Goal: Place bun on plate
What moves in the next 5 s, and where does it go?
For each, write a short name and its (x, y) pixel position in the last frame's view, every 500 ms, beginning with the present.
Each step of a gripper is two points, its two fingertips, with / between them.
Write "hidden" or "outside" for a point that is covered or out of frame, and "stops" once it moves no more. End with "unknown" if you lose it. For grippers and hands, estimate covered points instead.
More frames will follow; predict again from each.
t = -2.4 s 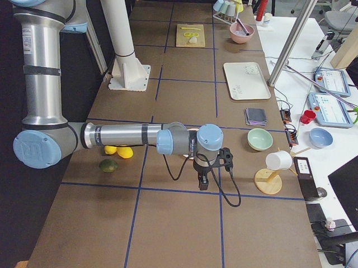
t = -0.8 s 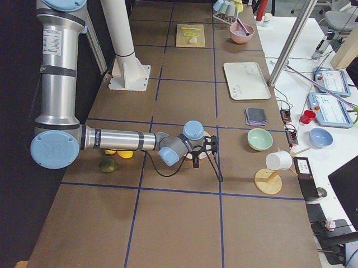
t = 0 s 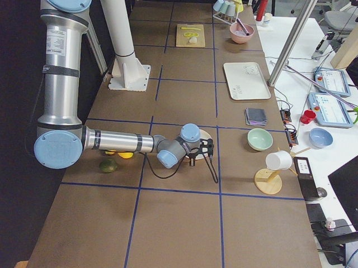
round cream plate: (196, 144) (198, 133) (197, 111) (196, 87) (193, 77) stops
robot's left gripper: outside/(200, 0) outside/(200, 0) outside/(200, 0) outside/(200, 0) outside/(200, 1) outside/(200, 1) outside/(201, 0) outside/(203, 0) outside outside/(209, 0) (206, 10)/(205, 14)
robot's right gripper: (193, 158)/(193, 161) (199, 147)/(199, 148) (205, 114)/(205, 114) (201, 90)/(201, 91) (193, 86)/(193, 87) (193, 84)/(193, 89) (210, 87)/(211, 99) (224, 114)/(230, 127) (215, 151)/(222, 167) (192, 177)/(196, 197) (191, 178)/(194, 198)

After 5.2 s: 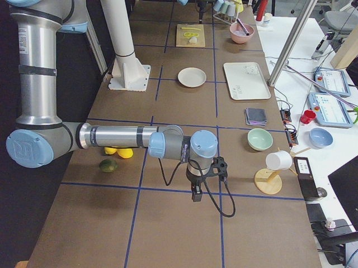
small white bun: (193, 40) (193, 40) (193, 40) (193, 41) (193, 51) (194, 61) (192, 66) (191, 72) (190, 76) stops
robot's left gripper: (202, 19)/(201, 24) (196, 32)/(196, 37) (194, 36)/(193, 42) (193, 40)/(193, 41) (197, 43)/(197, 44) (193, 59)/(194, 61) (191, 73)/(191, 75) (190, 74)/(190, 78) (195, 58)/(195, 64) (208, 26)/(206, 32) outside/(209, 2)

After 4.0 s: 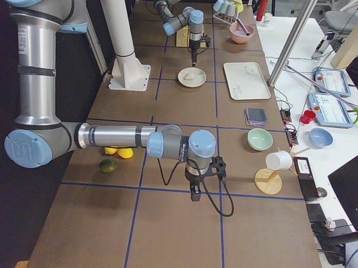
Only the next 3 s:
robot's left gripper: (194, 60)/(195, 67) (207, 29)/(205, 35) outside/(210, 4) outside outside stops

